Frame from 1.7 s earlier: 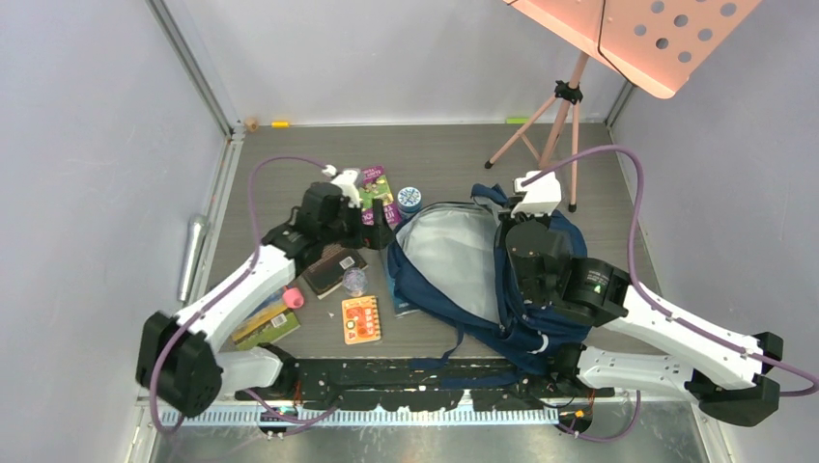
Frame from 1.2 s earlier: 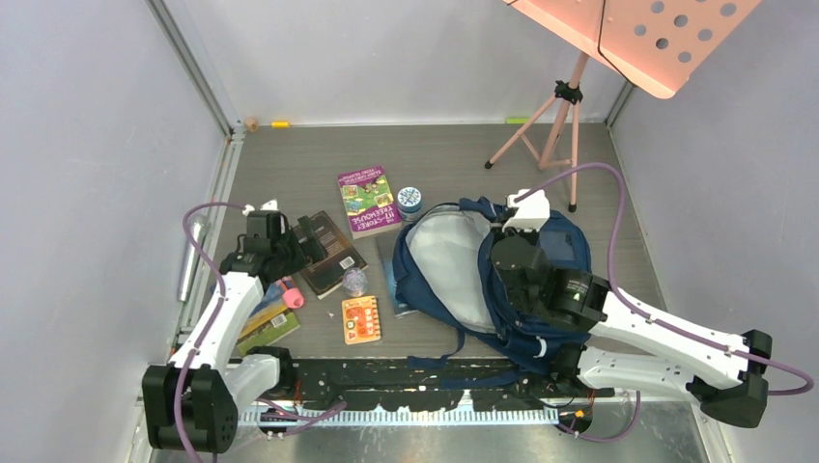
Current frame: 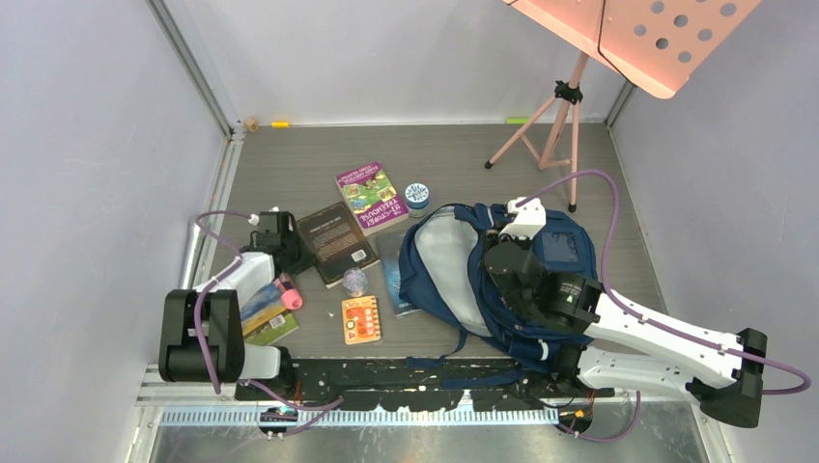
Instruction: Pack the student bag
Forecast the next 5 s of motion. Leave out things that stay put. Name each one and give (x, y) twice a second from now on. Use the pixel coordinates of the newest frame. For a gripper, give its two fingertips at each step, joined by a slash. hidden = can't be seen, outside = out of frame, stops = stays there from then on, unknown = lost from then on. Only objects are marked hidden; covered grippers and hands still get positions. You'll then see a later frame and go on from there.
robot's left gripper: (314, 262)/(316, 261) (315, 250)/(315, 250) (314, 248)/(315, 248) (318, 246)/(318, 246) (319, 245)/(319, 245) (314, 246)/(318, 242) (300, 248)/(320, 226) (309, 243)/(326, 220) (307, 244)/(325, 220) (321, 244)/(327, 237) (311, 226)/(312, 225)
robot's right gripper: (487, 233)/(487, 233) (474, 235)/(488, 234) (403, 223)/(436, 212) (342, 274)/(364, 250) (331, 283)/(349, 258) (337, 256)/(338, 256) (345, 251)/(345, 250) (343, 256)/(343, 255) (341, 258)/(342, 258) (341, 261)/(342, 260) (331, 254)/(357, 228)

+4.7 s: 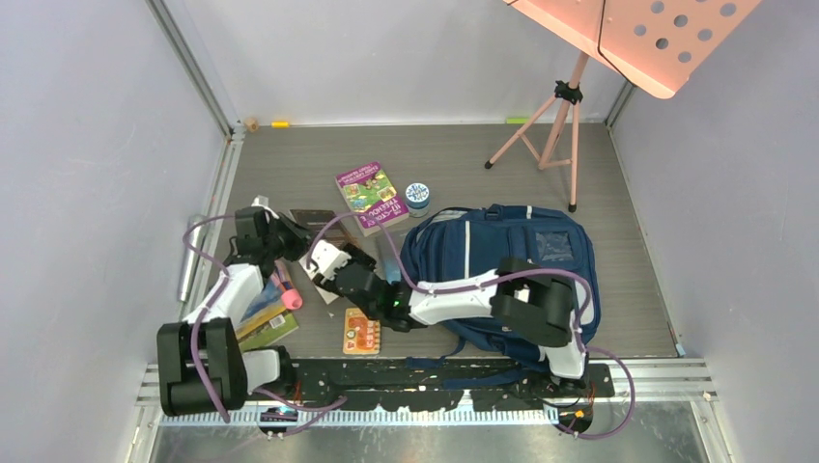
dark brown book: (330, 252) (336, 236) (342, 221) (348, 205) (363, 196) (366, 205) (367, 211) (354, 200) (332, 215) (326, 225) (326, 225)
robot's left gripper: (320, 237)/(321, 236) (310, 210)/(311, 209) (325, 192)/(325, 192) (334, 199)/(334, 199) (330, 194)/(339, 203) (355, 205)/(358, 217) (360, 214)/(360, 218) (362, 217)/(362, 217) (325, 217)/(328, 217) (321, 227)/(323, 227) (320, 227)/(323, 227)
robot's right gripper: (333, 267)/(348, 248) (344, 226)/(375, 202) (375, 207)/(401, 193) (365, 217)/(378, 208) (381, 209)/(382, 208) (389, 222)/(390, 220) (393, 222)/(395, 220) (402, 217)/(422, 205) (418, 247)/(455, 235) (410, 291)/(442, 270) (429, 287)/(458, 270)

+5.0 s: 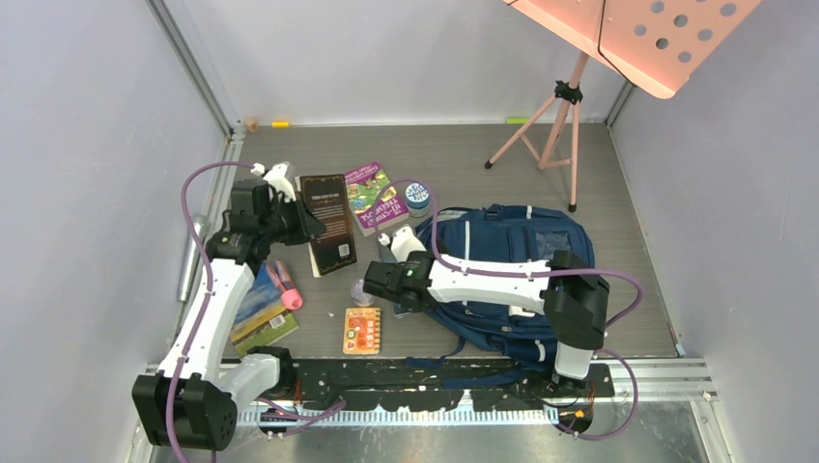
navy blue backpack: (500, 280) (502, 279) (496, 276) (491, 273) (489, 272) stops
dark brown book: (326, 225) (336, 228) (391, 246) (436, 256) (447, 257) (455, 258) (463, 260) hidden hidden hidden hidden
robot's left gripper: (320, 227)/(323, 227) (330, 230)/(333, 229) (383, 234)/(385, 234) (429, 260)/(431, 259) (458, 265)/(459, 263) (439, 266)/(457, 260) (440, 275)/(449, 274) (471, 274)/(478, 274) (444, 262)/(467, 266) (365, 232)/(393, 229) (341, 232)/(365, 218)
robot's right gripper: (429, 287)/(458, 270) (449, 274)/(455, 271) (464, 260)/(470, 259) (462, 252)/(468, 250) (458, 249)/(463, 248) (457, 248)/(463, 247) (457, 248)/(463, 247) (458, 246)/(464, 245) (463, 243)/(468, 242) (430, 255)/(465, 244) (392, 210)/(426, 199)

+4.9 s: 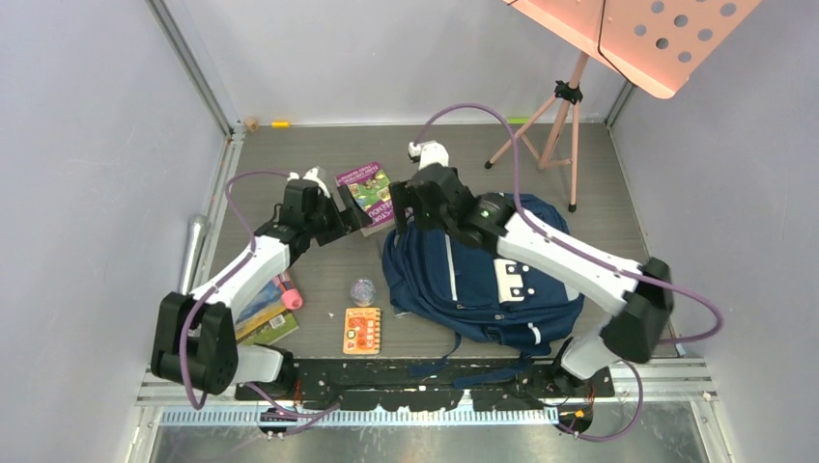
purple and green book: (372, 198) (372, 198) (372, 198) (372, 198) (372, 197) (367, 201) (360, 202) (350, 173) (353, 164) (365, 175) (367, 195)
robot's left gripper: (345, 232)/(370, 220) (342, 224)/(363, 210) (344, 217)/(364, 202) (352, 209)/(370, 195) (354, 207)/(367, 196) (359, 201)/(360, 200) (347, 205)/(350, 202) (329, 180)/(332, 178) (334, 178)/(336, 177) (333, 188)/(347, 186) (357, 197)/(362, 202)
robot's right gripper: (397, 217)/(433, 206) (383, 185)/(412, 176) (383, 187)/(408, 182) (372, 195)/(393, 194) (373, 194)/(391, 193) (374, 193)/(391, 192) (362, 195)/(385, 193) (360, 170)/(384, 168) (362, 170)/(376, 169) (382, 179)/(386, 178) (381, 202)/(384, 199)

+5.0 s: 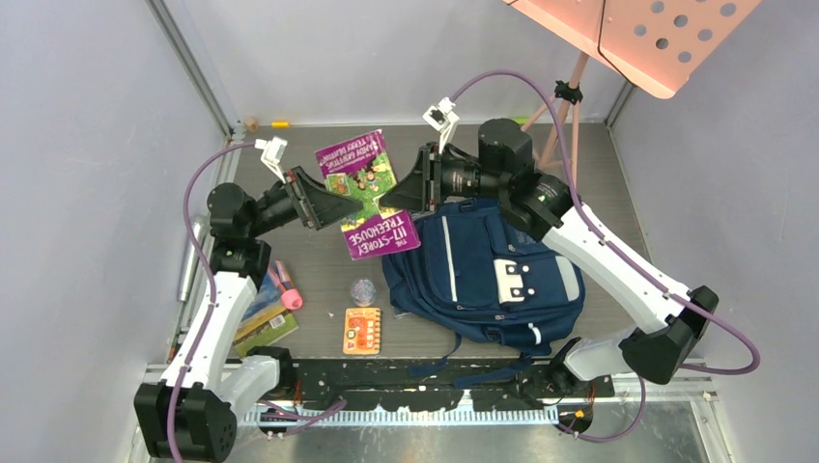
purple and green book: (367, 194) (363, 203) (350, 211) (337, 218) (322, 225) (318, 228) (320, 231) (355, 237) (402, 252) (429, 251) (444, 247)
robot's left gripper: (356, 196)/(361, 201) (364, 205)/(364, 212) (363, 211)/(363, 213) (342, 210)/(348, 210) (313, 228)/(321, 227) (310, 232)/(317, 231) (312, 234)/(319, 233) (345, 237)/(351, 236) (396, 259)/(402, 256) (424, 255)/(429, 252) (452, 252)/(457, 248)
robot's right gripper: (381, 202)/(385, 198) (379, 209)/(383, 205) (384, 206)/(390, 202) (409, 212)/(442, 199) (399, 289)/(428, 268) (414, 294)/(440, 273) (429, 281)/(431, 280) (447, 262)/(448, 261) (455, 254)/(457, 254) (452, 249)/(453, 249) (451, 246)/(452, 246)

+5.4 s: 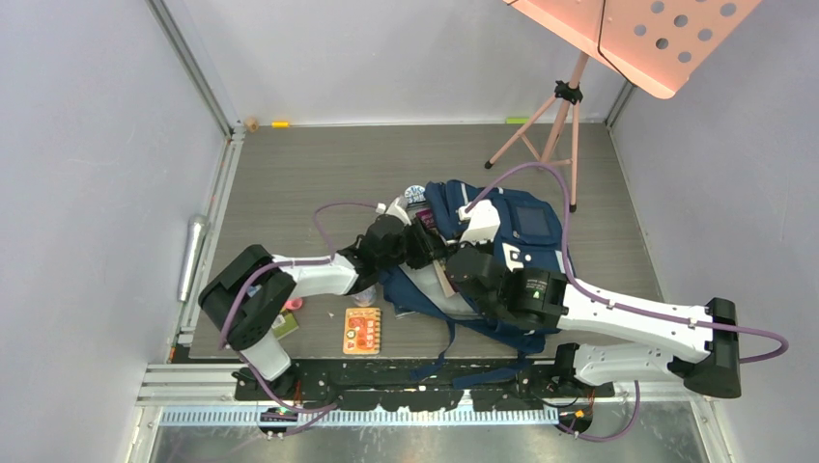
navy blue backpack: (481, 265) (481, 264) (481, 263) (481, 262) (481, 262) (481, 262) (482, 261) (487, 259) (504, 255) stops
robot's left gripper: (449, 252)/(454, 249) (466, 245)/(470, 241) (473, 254)/(485, 245) (447, 262)/(470, 253) (436, 267)/(454, 262) (477, 254)/(484, 253) (471, 251)/(485, 253) (413, 236)/(444, 247) (328, 263)/(361, 257) (234, 281)/(261, 252) (211, 324)/(223, 286)
robot's right gripper: (451, 245)/(453, 245) (456, 241)/(457, 241) (459, 239)/(460, 239) (465, 238)/(466, 238) (464, 238)/(466, 238) (464, 238)/(465, 238) (468, 235)/(470, 235) (471, 235)/(472, 234) (496, 234)/(498, 234) (474, 240)/(505, 238) (460, 238)/(497, 233)

